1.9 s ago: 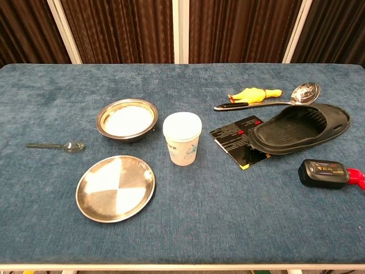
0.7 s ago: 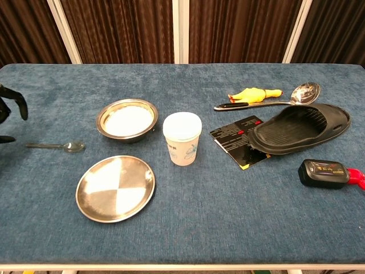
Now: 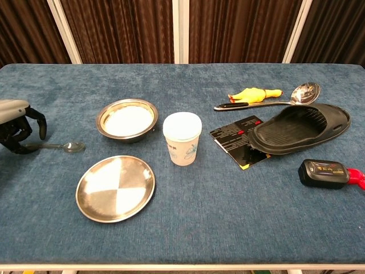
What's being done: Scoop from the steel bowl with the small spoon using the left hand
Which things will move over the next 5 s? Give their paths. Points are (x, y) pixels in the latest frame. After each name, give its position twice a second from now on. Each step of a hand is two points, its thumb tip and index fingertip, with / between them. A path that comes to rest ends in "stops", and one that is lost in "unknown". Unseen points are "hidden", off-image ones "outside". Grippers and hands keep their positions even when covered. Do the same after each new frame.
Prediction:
small clear plastic spoon: (58, 147) (58, 147) (58, 147) (56, 142) (73, 110) (94, 91) (108, 100) (111, 102) (115, 107) (117, 111) (111, 106)
left robot hand: (36, 148)/(43, 139) (41, 148)/(45, 141) (43, 149)/(47, 143) (40, 143)/(44, 138) (55, 106)/(60, 102) (76, 82)/(80, 78) (91, 87)/(96, 84) (95, 89)/(100, 85) (101, 98)/(107, 93) (103, 104)/(109, 99) (94, 101)/(98, 96)

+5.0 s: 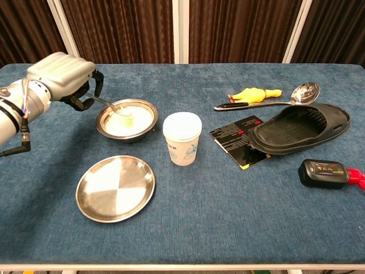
small clear plastic spoon: (111, 106) (115, 95) (145, 92) (156, 100) (161, 103) (164, 102) (164, 98) (155, 101) (117, 144) (112, 177) (119, 189)
left robot hand: (93, 101)/(97, 96) (99, 94)/(102, 90) (127, 88)/(131, 84) (137, 90)/(142, 86) (145, 87)/(150, 84) (151, 86)/(158, 82) (153, 82)/(160, 78) (136, 81)/(142, 77) (103, 135)/(109, 130) (98, 169)/(106, 162) (70, 137)/(85, 114)

